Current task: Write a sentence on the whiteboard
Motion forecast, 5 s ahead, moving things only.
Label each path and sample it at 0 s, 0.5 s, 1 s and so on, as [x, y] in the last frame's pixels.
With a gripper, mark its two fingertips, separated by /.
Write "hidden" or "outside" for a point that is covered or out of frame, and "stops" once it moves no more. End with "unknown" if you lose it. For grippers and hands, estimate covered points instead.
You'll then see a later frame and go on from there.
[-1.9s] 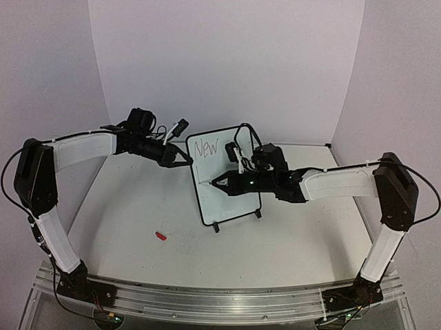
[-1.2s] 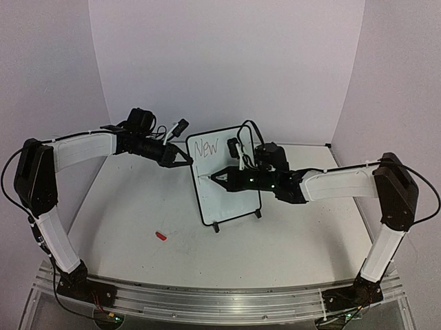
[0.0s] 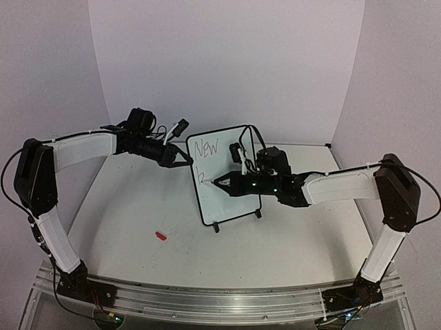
white marker pen: [214, 182] [213, 185] [217, 174] [216, 179] [218, 178] [220, 176] [220, 173] [217, 176] [218, 181] [223, 175] [226, 174]
right gripper: [213, 183]/[214, 180] [212, 185]/[212, 183] [215, 175]/[216, 173] [215, 180]/[216, 178] [217, 179]/[217, 176] [218, 177]/[219, 175] [218, 174]/[219, 172] [216, 177]/[216, 174] [217, 182]/[218, 179] [222, 176]/[223, 174] [224, 175]/[225, 173]

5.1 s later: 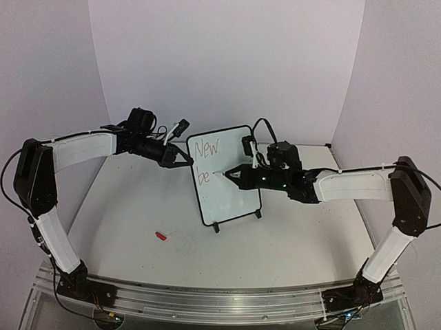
white marker pen: [226, 174] [223, 172] [224, 181] [225, 176] [225, 177] [226, 188] [224, 186] [231, 172] [238, 179] [232, 176] [229, 174]
right gripper: [225, 175]/[225, 173] [221, 173]/[222, 171] [222, 182]/[223, 179] [224, 178]/[225, 175] [224, 178]/[225, 175] [225, 189]/[225, 186] [223, 186]/[223, 184] [229, 173]/[230, 170] [236, 180]/[237, 178] [231, 177]/[232, 174] [228, 175]/[229, 172]

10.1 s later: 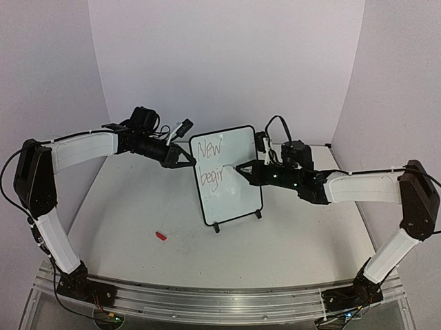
white marker pen: [236, 168] [238, 171] [239, 175] [240, 178] [240, 171] [240, 168] [242, 177] [245, 171] [251, 170] [253, 176] [249, 171]
right gripper: [235, 169]/[236, 166] [236, 172]/[237, 170] [238, 176]/[238, 173] [239, 178]/[240, 176] [238, 171]/[239, 168] [238, 168]/[239, 166] [240, 178]/[241, 175] [244, 172]/[244, 170] [249, 171]/[250, 168] [252, 176]/[253, 174] [248, 172]/[249, 169]

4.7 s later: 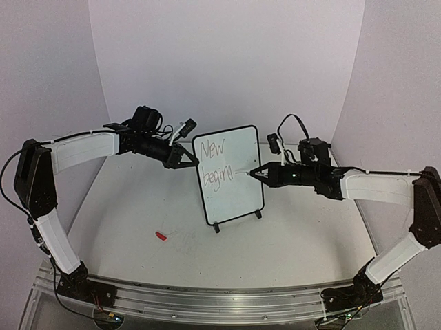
white marker pen: [251, 173] [248, 169] [247, 167] [248, 172] [248, 166] [248, 164] [253, 161] [258, 163] [255, 170] [252, 170] [251, 170]
right gripper: [249, 174]/[250, 171] [247, 169]/[248, 167] [246, 168]/[247, 165] [247, 173]/[247, 170] [247, 167]/[247, 164] [246, 165]/[247, 162] [251, 161]/[252, 158] [257, 164]/[258, 161] [254, 171]/[254, 169] [251, 171]/[251, 168] [250, 170]/[250, 168]

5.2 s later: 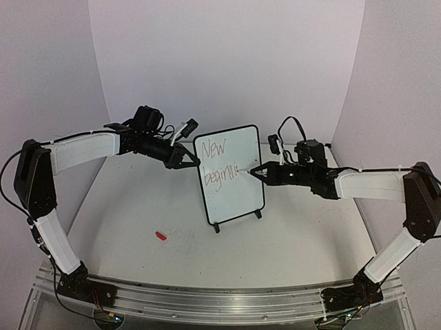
white marker pen: [252, 172] [252, 170] [253, 167] [257, 167] [260, 167] [262, 166] [260, 165] [259, 168] [263, 167] [263, 170] [263, 183]
right gripper: [250, 173]/[251, 170] [250, 171]/[251, 168] [252, 168]/[252, 165] [255, 168]/[256, 165] [259, 168]/[259, 165] [261, 167]/[262, 164] [259, 166]/[260, 163] [257, 169]/[258, 166] [261, 168]/[262, 165] [261, 170]/[262, 168] [261, 184]/[262, 181]

